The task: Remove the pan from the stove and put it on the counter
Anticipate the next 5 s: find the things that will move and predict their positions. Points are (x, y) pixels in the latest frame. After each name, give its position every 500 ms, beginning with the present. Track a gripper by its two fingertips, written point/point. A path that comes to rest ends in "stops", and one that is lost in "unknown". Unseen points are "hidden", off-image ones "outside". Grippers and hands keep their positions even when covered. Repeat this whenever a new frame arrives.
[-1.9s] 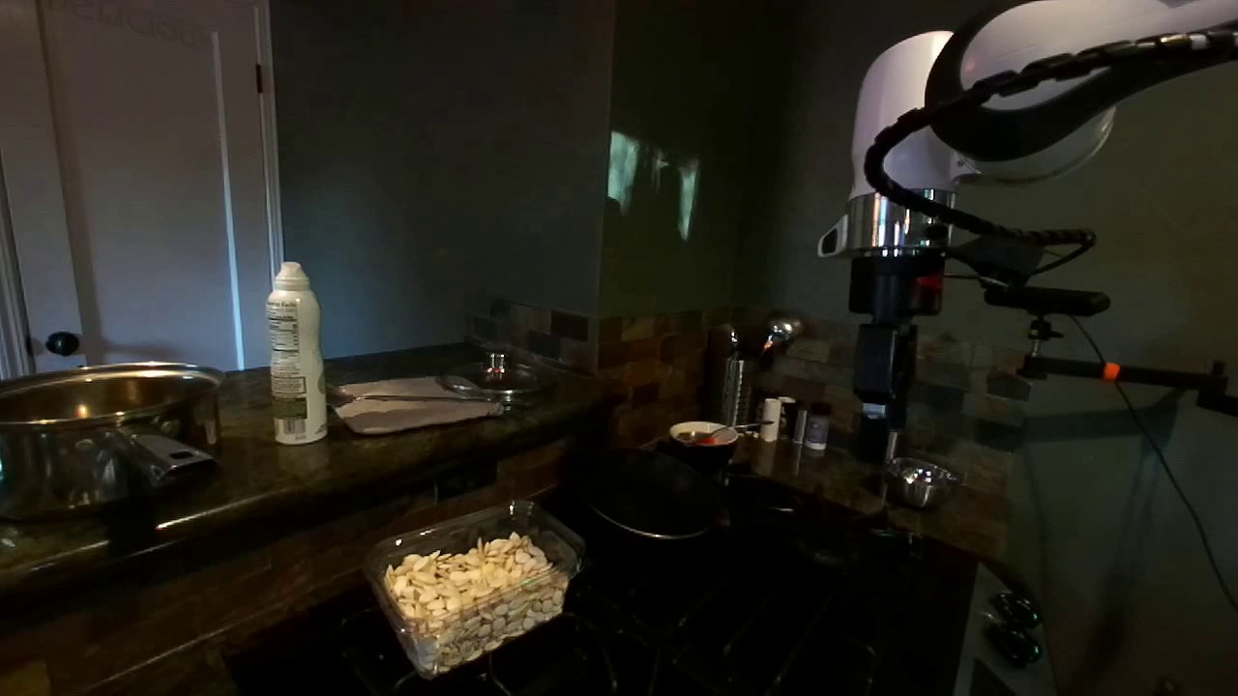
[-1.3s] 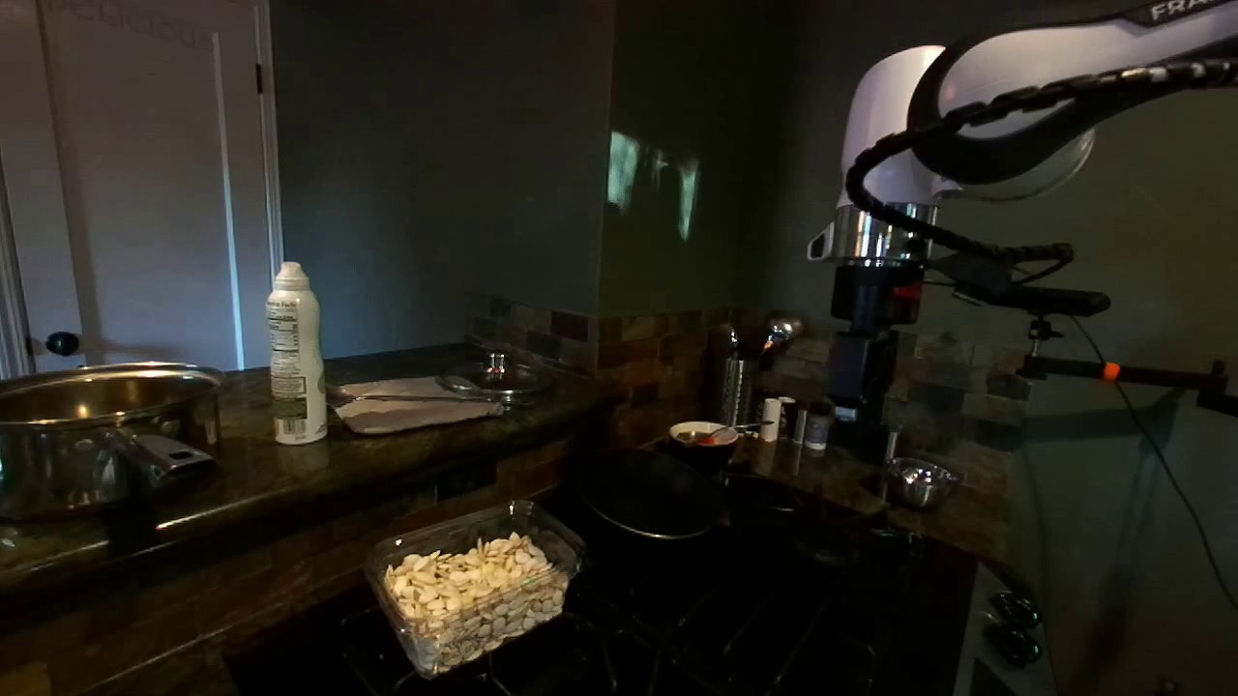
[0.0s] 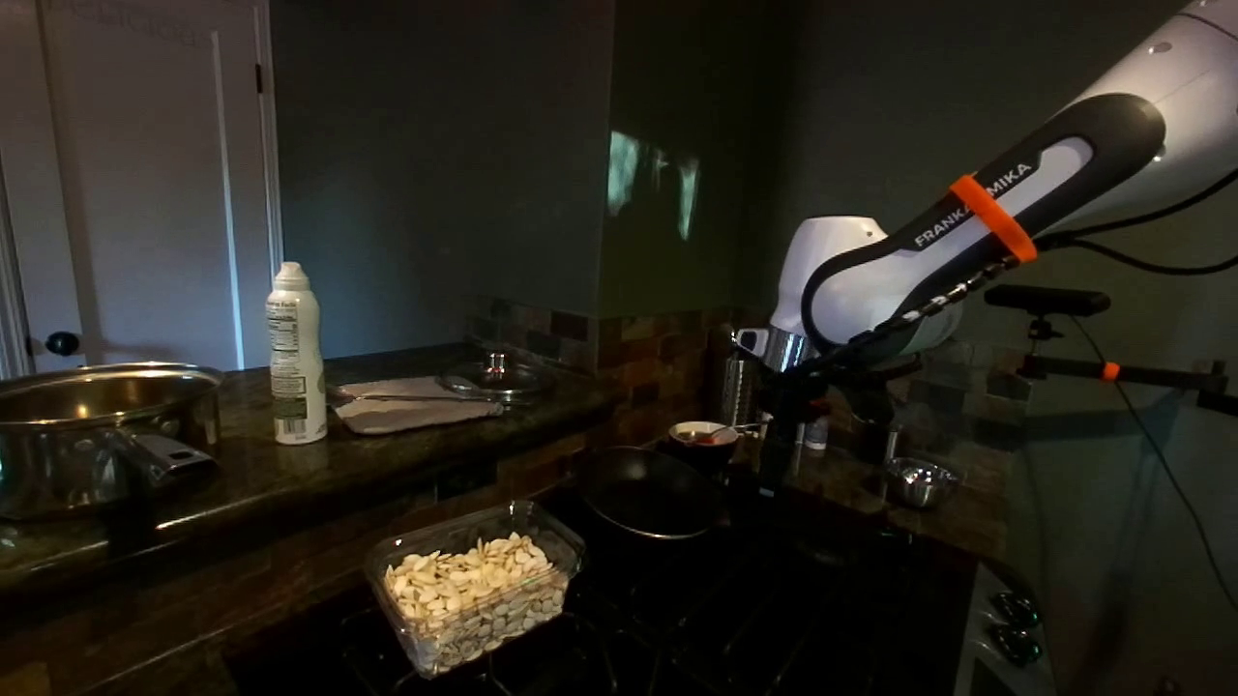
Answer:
black frying pan: (681, 501) (681, 501) (680, 499) (670, 490) (660, 480) (670, 488) (681, 498) stops
gripper: (769, 478)/(763, 511) (749, 504)/(742, 538) (741, 524)/(734, 553) (737, 531)/(732, 548) (726, 501)/(721, 517) (740, 453)/(735, 466) (748, 434)/(742, 445) (765, 479)/(752, 497) (757, 502)/(741, 533) (735, 511)/(714, 546) (723, 528)/(708, 550)

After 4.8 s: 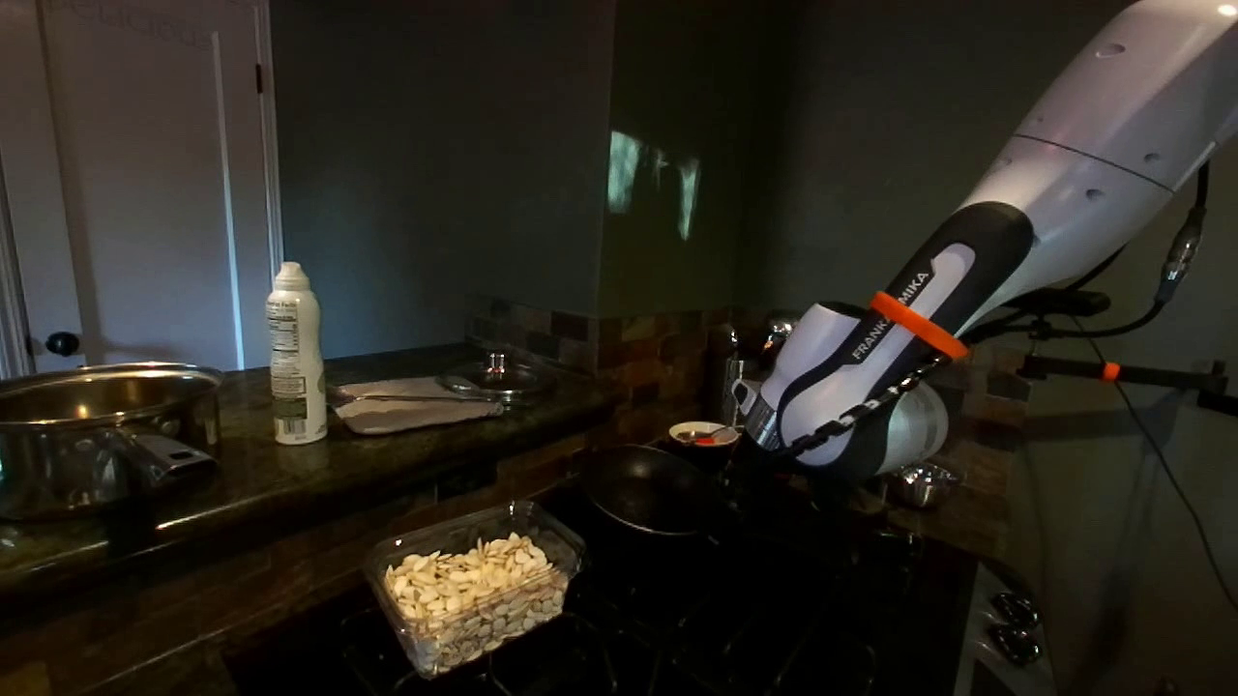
black frying pan: (681, 497) (676, 488) (667, 445) (695, 416) (739, 394) (775, 380) (811, 366) (840, 361) (848, 366) (850, 370) (827, 386)
gripper: (728, 521)/(708, 552) (724, 529)/(712, 546) (704, 492)/(703, 493) (740, 476)/(740, 476) (786, 429)/(786, 429) (798, 432)/(798, 432) (850, 399)/(850, 399) (868, 396)/(868, 396) (860, 396)/(860, 396) (875, 404)/(875, 404) (845, 417)/(845, 417)

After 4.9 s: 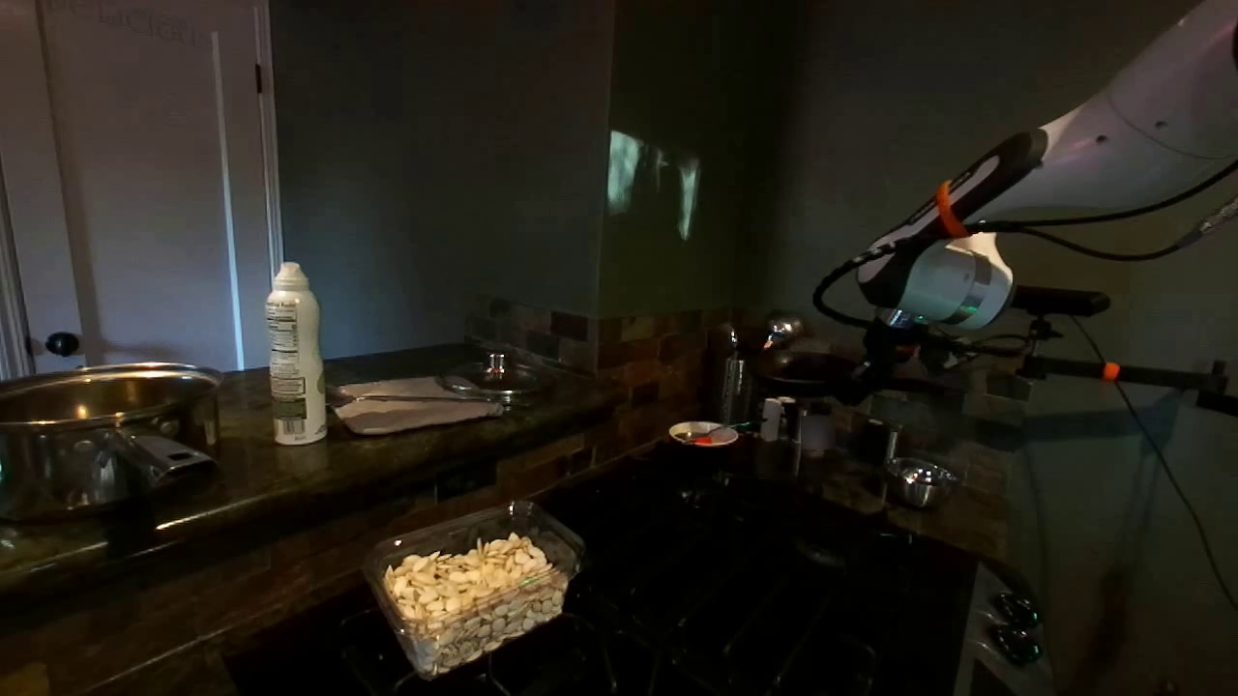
black frying pan: (830, 379) (821, 404) (813, 404) (808, 406) (802, 423) (799, 440) (795, 447) stops
gripper: (849, 411)/(849, 411) (842, 437)/(842, 437) (828, 440)/(828, 440) (806, 445)/(806, 445) (809, 461)/(809, 461) (803, 476)/(803, 476) (806, 478)/(805, 478) (816, 465)/(806, 474) (826, 447)/(808, 462) (849, 404)/(828, 421) (839, 377)/(821, 397)

